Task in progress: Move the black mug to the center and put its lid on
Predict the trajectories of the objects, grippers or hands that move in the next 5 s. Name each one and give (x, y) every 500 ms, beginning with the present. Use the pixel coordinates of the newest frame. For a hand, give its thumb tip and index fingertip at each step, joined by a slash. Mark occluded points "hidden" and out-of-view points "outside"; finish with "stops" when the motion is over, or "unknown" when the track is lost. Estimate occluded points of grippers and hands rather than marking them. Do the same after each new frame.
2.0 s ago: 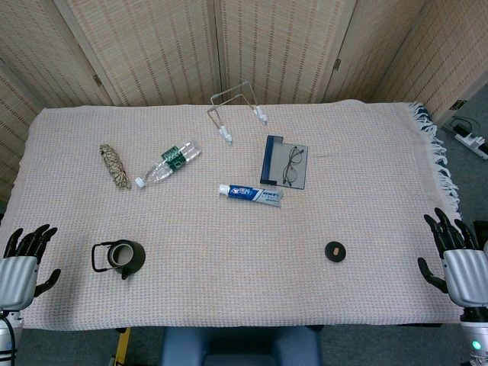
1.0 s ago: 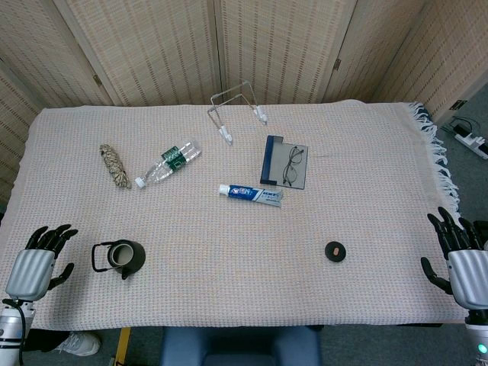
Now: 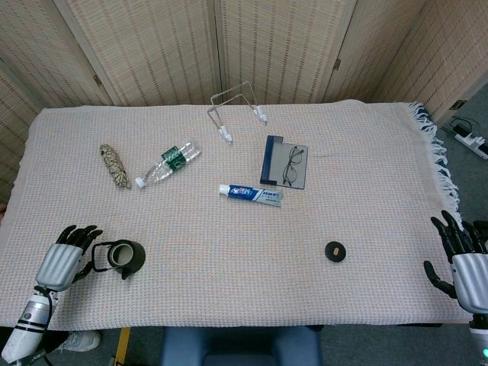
black mug: (123, 258) (130, 252) (135, 251) (145, 258) (168, 252) (209, 241) (230, 236) (239, 235) stops
left robot hand: (91, 264)/(101, 232) (109, 258)/(118, 237) (114, 263)/(124, 241) (131, 257)/(140, 242) (152, 252)/(163, 241) (198, 240)/(210, 229) (225, 233)/(238, 220) (239, 231)/(253, 214) (242, 229)/(258, 204) (233, 228)/(249, 199) (200, 225)/(212, 192)
right robot hand: (426, 262)/(432, 218) (424, 262)/(430, 218) (426, 261)/(432, 217) (430, 263)/(437, 220) (435, 265)/(445, 222) (439, 266)/(448, 222) (442, 265)/(452, 222) (444, 265)/(454, 221) (443, 265)/(454, 222) (444, 266)/(454, 222) (435, 265)/(441, 222)

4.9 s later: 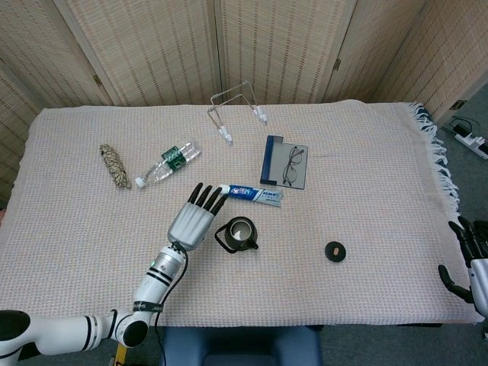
round black lid: (335, 252) (335, 252) (335, 252) (335, 252) (335, 252) (335, 252) (333, 249) (299, 235) (264, 231) (244, 230) (240, 229)
left robot hand: (213, 224)/(227, 195) (150, 227)/(154, 180) (107, 241)/(104, 191) (97, 248)/(92, 197) (95, 249)/(89, 198) (94, 250)/(87, 200) (92, 250)/(85, 200) (92, 251)/(84, 200) (88, 252)/(80, 200) (84, 252)/(75, 201) (84, 252)/(75, 201)
right robot hand: (441, 266)/(449, 223) (414, 262)/(411, 219) (373, 260)/(358, 222) (347, 262)/(329, 232) (340, 262)/(324, 239) (338, 259)/(325, 241) (336, 259)/(324, 240) (304, 245)/(288, 226) (268, 240)/(255, 221) (247, 238)/(231, 218) (243, 238)/(227, 219)

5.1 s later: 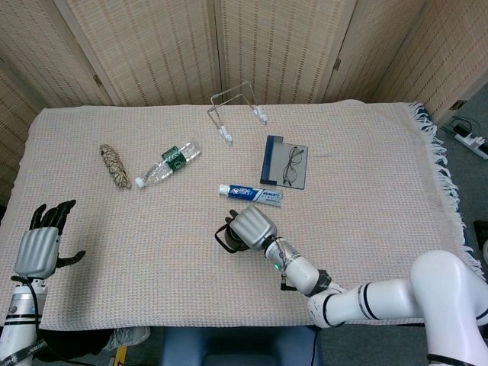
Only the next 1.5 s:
left robot hand: (85, 252)/(75, 201) (85, 250)/(75, 199) (74, 252)/(62, 201) (56, 265)/(39, 215)
right robot hand: (243, 238)/(226, 220) (242, 239)/(226, 216) (323, 229)/(304, 195) (415, 259)/(415, 214)

